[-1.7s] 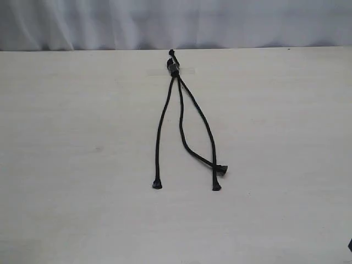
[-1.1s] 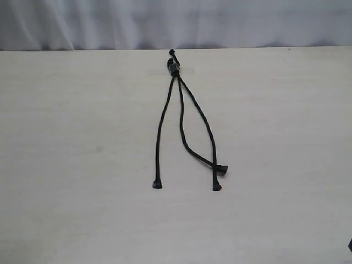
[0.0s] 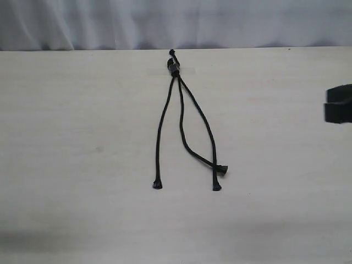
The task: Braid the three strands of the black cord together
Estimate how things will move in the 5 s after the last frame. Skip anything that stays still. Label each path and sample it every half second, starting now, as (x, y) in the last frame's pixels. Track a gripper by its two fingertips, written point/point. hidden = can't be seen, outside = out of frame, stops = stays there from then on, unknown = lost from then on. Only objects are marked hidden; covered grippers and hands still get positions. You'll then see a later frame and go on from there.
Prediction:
black three-strand cord: (184, 125) (184, 125) (184, 125) (180, 126) (171, 127) (172, 126) (178, 124) (184, 123) stops
robot's left gripper: outside (66, 148)/(66, 148) (67, 113)/(67, 113) (70, 106)/(70, 106) (70, 108)/(74, 108) (71, 94)/(86, 95) (76, 91)/(91, 91) (87, 87)/(102, 87) (133, 106)/(150, 111) (185, 152)/(210, 165) (204, 172)/(211, 177)
robot's right gripper: (326, 98)/(329, 97) (206, 133)/(211, 130) (191, 162)/(202, 155) (165, 156)/(167, 156) (117, 164)/(137, 161) (151, 175)/(169, 167) (189, 157)/(191, 155) (229, 156)/(231, 155) (229, 140)/(250, 134) (259, 123)/(282, 121) (260, 126)/(283, 124)

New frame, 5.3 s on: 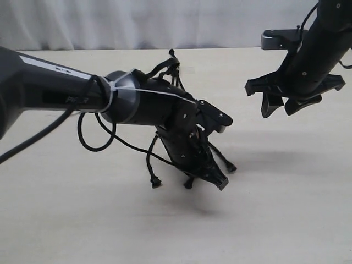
black three-strand cord: (181, 124) (163, 120) (156, 120) (150, 119) (146, 118) (155, 114) (163, 113) (166, 118) (169, 119) (166, 119) (164, 120)
robot's left gripper: (201, 173)/(201, 174) (121, 128)/(121, 128) (106, 129)/(112, 132) (79, 121)/(98, 127) (81, 127)/(101, 131) (89, 133)/(108, 137) (112, 138)/(113, 138) (141, 165)/(141, 166) (133, 176)/(152, 178) (68, 95)/(69, 95) (84, 76)/(84, 76)
robot's right gripper: (263, 113)/(287, 112) (245, 112)/(267, 109) (176, 136)/(199, 127) (112, 153)/(137, 140) (115, 168)/(127, 161) (147, 139)/(150, 138) (203, 119)/(205, 118) (190, 152)/(192, 151) (189, 138)/(208, 132) (244, 129)/(246, 129) (267, 152)/(270, 152)

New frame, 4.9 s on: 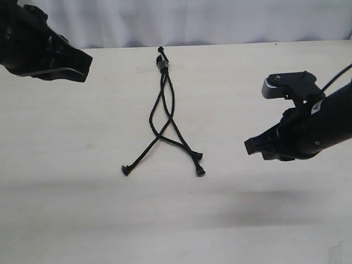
robot's left gripper: (85, 76)/(85, 76) (84, 76)/(84, 76) (71, 128)/(71, 128) outside outside outside outside outside outside outside outside
robot's right gripper: (264, 154)/(266, 154) (285, 141)/(288, 140) (324, 150)/(326, 150) outside outside outside outside outside stops

